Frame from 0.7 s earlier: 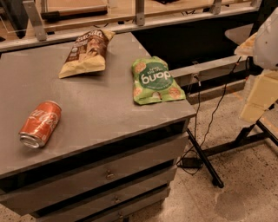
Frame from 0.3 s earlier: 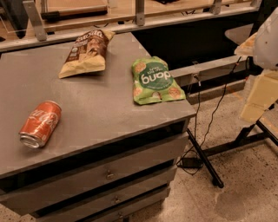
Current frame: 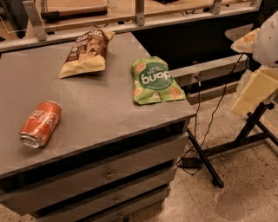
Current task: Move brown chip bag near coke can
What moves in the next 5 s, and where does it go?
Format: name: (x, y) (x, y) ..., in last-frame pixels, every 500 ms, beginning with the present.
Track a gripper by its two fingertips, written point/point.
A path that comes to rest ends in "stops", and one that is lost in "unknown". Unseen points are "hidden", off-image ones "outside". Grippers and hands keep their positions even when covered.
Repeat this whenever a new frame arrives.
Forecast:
robot gripper with yellow fingers: (234, 114)/(232, 47) (202, 89)/(219, 32) (174, 68)/(198, 23) (158, 57)/(183, 20) (145, 58)/(172, 23) (125, 59)/(152, 26) (106, 60)/(131, 29) (92, 63)/(116, 33) (83, 67)/(107, 38) (76, 72)/(100, 43) (76, 75)/(99, 47)

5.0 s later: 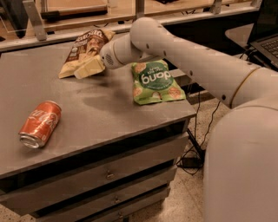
brown chip bag: (87, 54) (85, 53) (84, 54) (83, 56) (82, 58) (78, 61) (73, 65) (70, 68) (68, 69) (70, 74) (73, 79)
robot gripper with yellow fingers: (76, 75)/(99, 47) (82, 69)/(92, 55) (84, 65)/(89, 58) (85, 64)/(89, 58) (86, 63)/(89, 58) (80, 66)/(83, 61) (76, 69)/(78, 64) (72, 73)/(75, 67) (71, 74)/(74, 68) (67, 76)/(78, 63) (62, 82)/(88, 56)

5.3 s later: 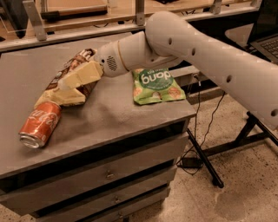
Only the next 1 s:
robot gripper with yellow fingers: (60, 85)/(93, 54) (79, 81)/(111, 50) (97, 77)/(129, 46)

